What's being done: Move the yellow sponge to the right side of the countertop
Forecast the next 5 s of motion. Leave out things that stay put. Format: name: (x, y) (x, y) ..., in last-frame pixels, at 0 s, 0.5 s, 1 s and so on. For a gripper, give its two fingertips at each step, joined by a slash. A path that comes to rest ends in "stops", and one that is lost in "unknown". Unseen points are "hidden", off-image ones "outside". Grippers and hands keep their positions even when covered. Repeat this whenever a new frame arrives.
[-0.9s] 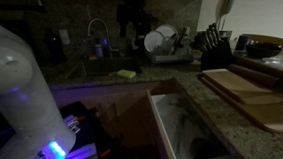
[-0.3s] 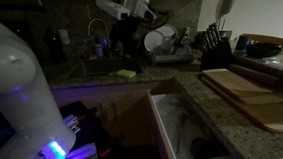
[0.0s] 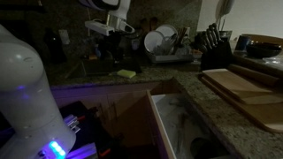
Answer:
yellow sponge: (126, 74) (126, 74) (126, 74) (126, 74) (126, 74) (126, 74) (126, 74) (126, 74) (126, 74) (126, 74) (133, 74)
gripper: (115, 67)/(103, 61) (107, 60)/(96, 58) (113, 62)/(104, 60) (106, 67)/(102, 64) (114, 66)/(113, 62) (119, 70)/(120, 64) (117, 70)/(123, 65) (119, 73)/(126, 67) (123, 77)/(131, 71) (125, 77)/(131, 73) (130, 77)/(132, 75)

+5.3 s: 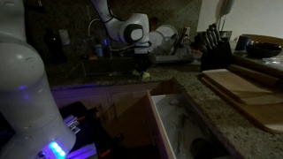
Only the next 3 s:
yellow sponge: (141, 73) (168, 68) (185, 69) (201, 71) (215, 89) (208, 93) (206, 97)
gripper: (142, 76)/(144, 75) (169, 71)/(172, 70) (175, 72)/(179, 71) (202, 73)/(206, 72) (215, 92)/(220, 91) (201, 97)/(206, 97) (205, 98)/(210, 98)

